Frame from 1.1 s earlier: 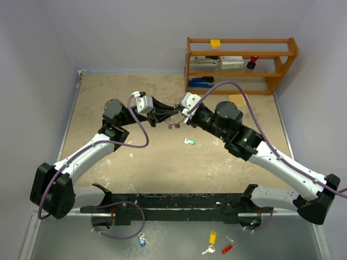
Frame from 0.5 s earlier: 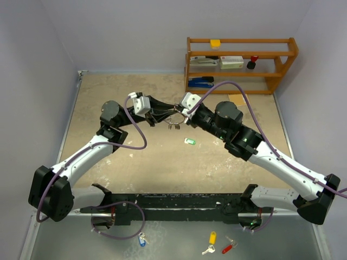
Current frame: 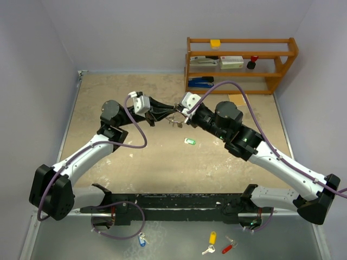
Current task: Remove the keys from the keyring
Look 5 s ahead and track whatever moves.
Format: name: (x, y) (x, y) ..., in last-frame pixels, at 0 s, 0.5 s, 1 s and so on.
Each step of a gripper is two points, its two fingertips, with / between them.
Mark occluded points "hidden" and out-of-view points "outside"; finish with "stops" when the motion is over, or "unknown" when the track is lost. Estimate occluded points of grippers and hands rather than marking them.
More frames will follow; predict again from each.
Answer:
large metal keyring with clips: (175, 117) (178, 121) (177, 120) (176, 120) (175, 121) (176, 120) (176, 119) (175, 117) (174, 115) (174, 111) (173, 109)
robot's left gripper: (177, 108)/(177, 110) (177, 111)/(178, 114) (177, 109)/(178, 112) (178, 107)/(179, 110) (178, 108)/(179, 111) (178, 109)/(179, 111) (179, 109)/(179, 110) (179, 106)/(179, 107) (179, 103)/(179, 104) (180, 98)/(180, 99) (178, 96)/(178, 97)

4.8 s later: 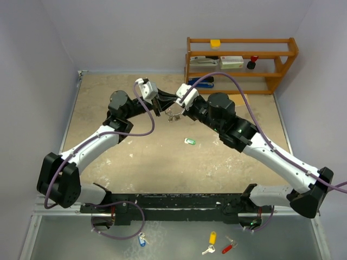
large metal keyring with clips: (173, 110) (172, 107) (171, 107) (169, 92) (158, 94) (162, 112) (164, 126) stops
robot's left gripper: (179, 96)/(179, 97) (178, 92)/(178, 93) (177, 91)/(177, 91) (170, 79)/(170, 80) (158, 81)/(159, 81) (162, 101)/(163, 102) (164, 117)/(165, 117) (157, 114)/(160, 114) (148, 111)/(155, 111) (135, 101)/(147, 101) (123, 102)/(137, 101)
robot's right gripper: (179, 101)/(179, 100) (180, 98)/(180, 97) (179, 97)/(179, 97) (167, 115)/(167, 114) (179, 108)/(180, 108) (203, 98)/(204, 98) (200, 114)/(200, 114) (198, 121)/(198, 121) (193, 116)/(200, 114) (197, 109)/(205, 106) (218, 110)/(231, 109)

